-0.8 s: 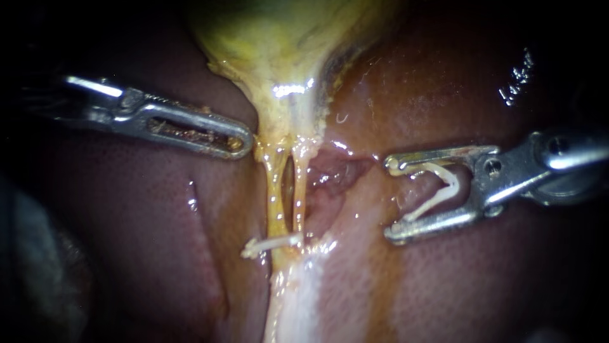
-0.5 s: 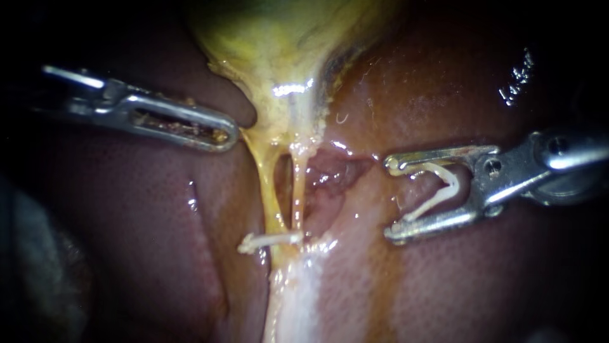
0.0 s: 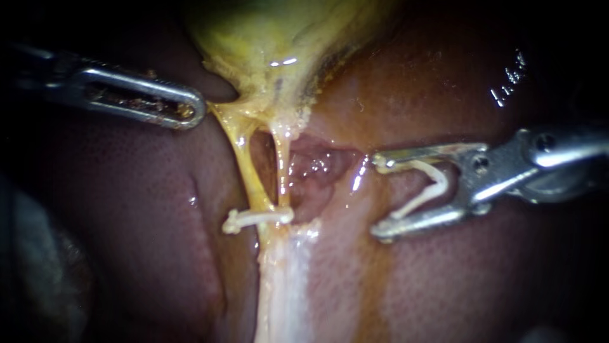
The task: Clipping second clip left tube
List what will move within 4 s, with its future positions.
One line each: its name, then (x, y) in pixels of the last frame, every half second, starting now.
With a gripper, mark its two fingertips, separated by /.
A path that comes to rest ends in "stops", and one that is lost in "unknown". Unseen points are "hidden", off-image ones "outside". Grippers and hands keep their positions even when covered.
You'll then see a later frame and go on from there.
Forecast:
white surgical clip: (417, 192) (333, 216) (314, 210) (294, 205) (264, 209) (257, 212) (254, 216) stops
left gripper: (205, 107)/(203, 113) (209, 109)/(207, 115) (210, 110)/(209, 116) (212, 111)/(210, 117) (213, 111)/(211, 118) (212, 113)/(210, 120) (213, 115)/(211, 122) stops
right gripper: (374, 161)/(373, 232) (294, 191)/(285, 256) (279, 188)/(266, 247) (266, 186)/(248, 237) (236, 193)/(223, 244) (222, 194)/(209, 247) (215, 201)/(205, 252) (209, 209)/(202, 252) (205, 217)/(204, 233)

